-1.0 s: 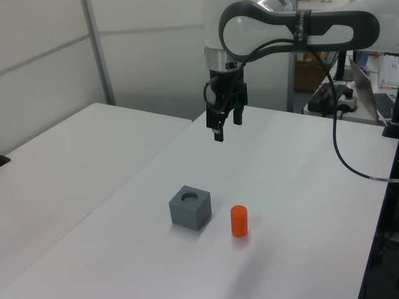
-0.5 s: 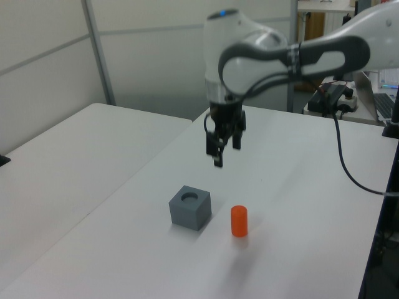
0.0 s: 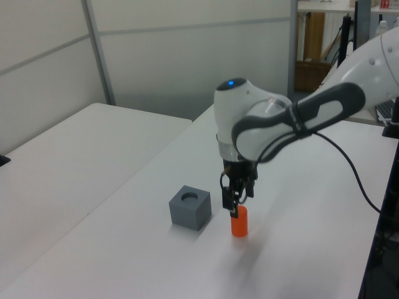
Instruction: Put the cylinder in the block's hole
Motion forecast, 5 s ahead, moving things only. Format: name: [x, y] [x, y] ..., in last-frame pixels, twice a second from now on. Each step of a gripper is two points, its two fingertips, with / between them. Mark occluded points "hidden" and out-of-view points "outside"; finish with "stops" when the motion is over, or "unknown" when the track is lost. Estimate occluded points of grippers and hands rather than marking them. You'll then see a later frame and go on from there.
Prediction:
orange cylinder: [239, 221] [239, 221] [239, 214] [224, 186] [204, 179] [196, 183] [193, 183] [191, 185] [190, 186] [189, 189] [188, 191]
gripper: [249, 197]/[234, 216] [249, 212]/[237, 229] [247, 211]/[240, 221] [235, 178]/[227, 187] [208, 174]/[200, 183] [205, 177]/[196, 186] [202, 177]/[193, 186] [200, 179]/[191, 187] [199, 179]/[190, 188] [197, 182]/[189, 191] [199, 181]/[186, 194]

